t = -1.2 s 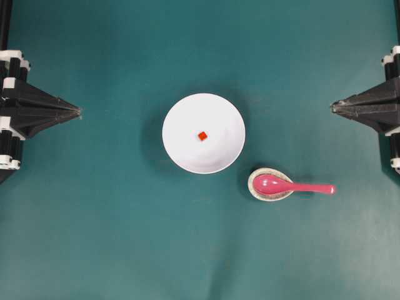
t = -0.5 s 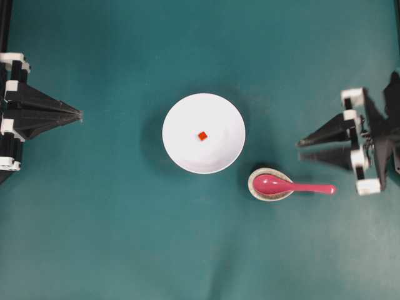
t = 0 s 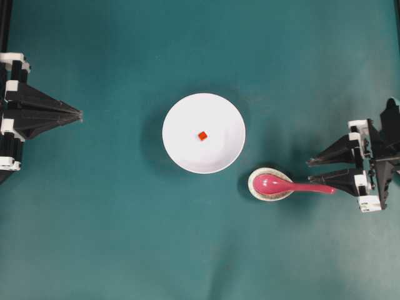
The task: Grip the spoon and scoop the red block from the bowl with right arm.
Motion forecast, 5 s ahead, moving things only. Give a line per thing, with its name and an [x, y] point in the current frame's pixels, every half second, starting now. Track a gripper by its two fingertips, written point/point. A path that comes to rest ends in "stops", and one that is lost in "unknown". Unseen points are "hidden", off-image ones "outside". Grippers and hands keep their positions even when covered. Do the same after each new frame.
pink soup spoon: [291, 186] [291, 185] [291, 185] [286, 179] [265, 158] [236, 143] [227, 142] [226, 134] [217, 137] [207, 131] [202, 128]
small red block: [202, 136] [202, 136] [202, 136] [202, 136] [202, 136] [202, 136] [202, 136] [199, 137] [190, 137] [179, 130] [178, 126]
robot's right gripper: [317, 189]/[313, 157] [312, 200]/[313, 169] [313, 202]/[314, 171] [313, 199]/[313, 178] [294, 173]/[297, 153] [264, 151]/[269, 136] [250, 153]/[258, 138] [244, 146]/[252, 129] [234, 147]/[241, 129] [224, 142]/[231, 124] [218, 137]/[225, 120]

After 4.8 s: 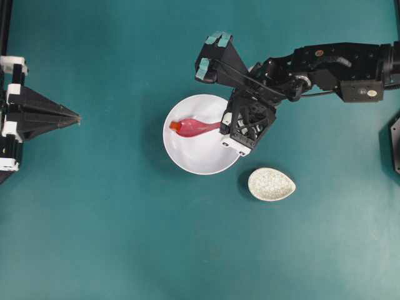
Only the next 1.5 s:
pink soup spoon: [201, 127] [204, 129] [207, 117] [211, 105]
small red block: [175, 126] [184, 127] [185, 113] [186, 100]
robot's right gripper: [218, 138]/[225, 120] [221, 141]/[227, 123] [229, 131]/[234, 112] [242, 120]/[246, 98]

